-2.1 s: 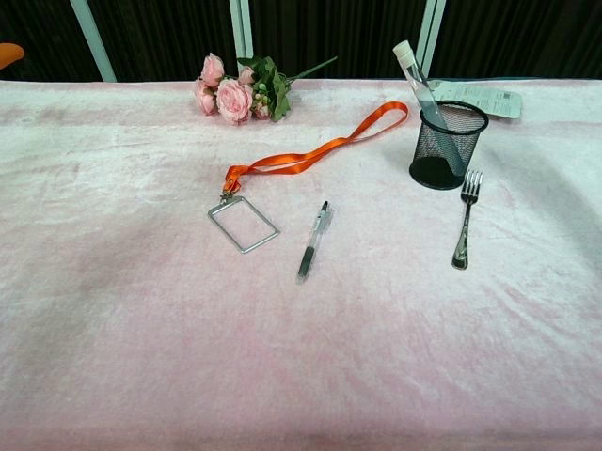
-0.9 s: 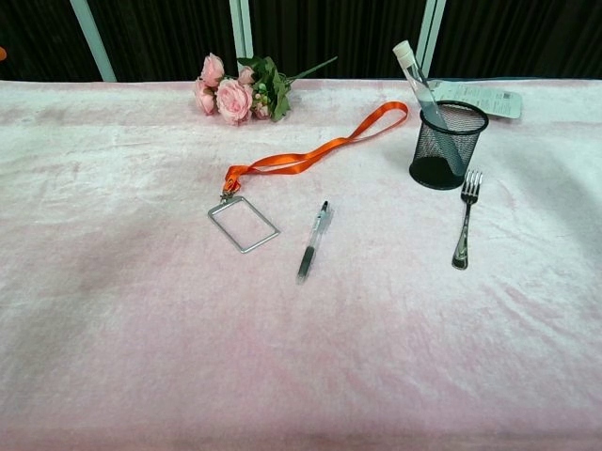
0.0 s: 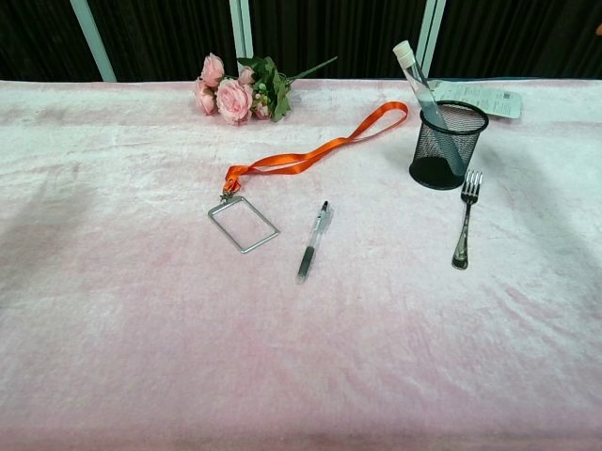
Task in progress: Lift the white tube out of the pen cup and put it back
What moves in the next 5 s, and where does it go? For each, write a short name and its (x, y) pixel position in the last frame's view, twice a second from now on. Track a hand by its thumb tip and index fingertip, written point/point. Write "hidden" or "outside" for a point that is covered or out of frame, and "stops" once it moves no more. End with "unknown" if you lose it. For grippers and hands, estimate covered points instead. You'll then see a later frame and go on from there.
clear tube with white cap: (430, 108) (430, 108) (430, 108) (430, 108) (430, 108) (430, 108) (428, 108) (428, 104) (433, 89) (430, 54) (422, 14)
right robot hand: (598, 31)/(600, 5) (517, 76)/(509, 56) (457, 93)/(453, 75) (435, 97)/(435, 82) (436, 109)/(436, 96) (430, 114)/(433, 101) (425, 116)/(431, 101) (425, 111)/(433, 96) (431, 98)/(438, 82) (434, 91)/(438, 72) outside

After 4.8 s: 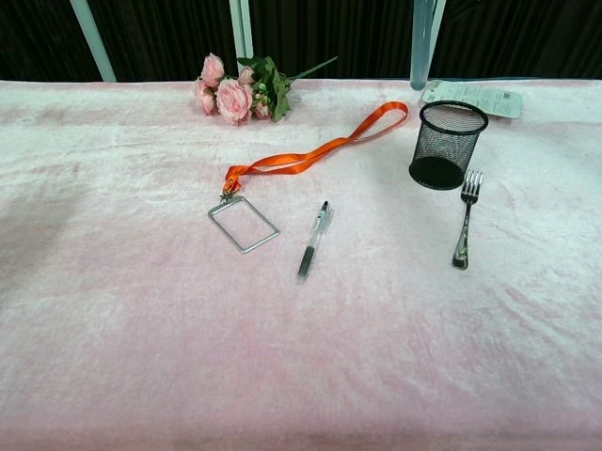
clear tube with white cap: (422, 14) hidden hidden (533, 5) hidden hidden (537, 2) hidden hidden (559, 8) (589, 0)

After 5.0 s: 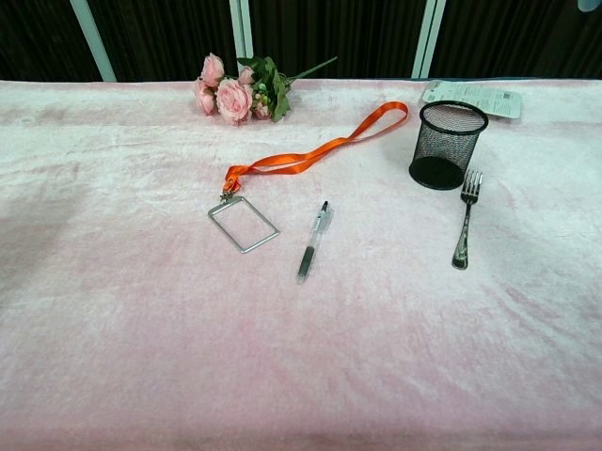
clear tube with white cap: (589, 0) hidden hidden (536, 0) (499, 4) (481, 33) (474, 57) (465, 77) (457, 95) (451, 107) (445, 112)
right robot hand: outside outside outside outside outside (477, 38)/(485, 14) (472, 63)/(479, 40) (463, 88)/(469, 67) (454, 106)/(459, 86) (448, 118)/(452, 99) (444, 123)/(447, 103)

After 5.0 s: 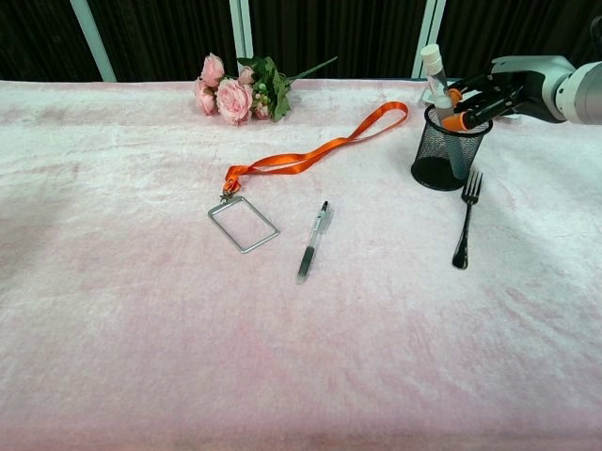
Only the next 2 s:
clear tube with white cap: (445, 112) (426, 111) (432, 110) stops
right robot hand: (444, 123)/(447, 103) (451, 119)/(441, 111) (479, 80)/(470, 71) (549, 7)/(551, 0) outside

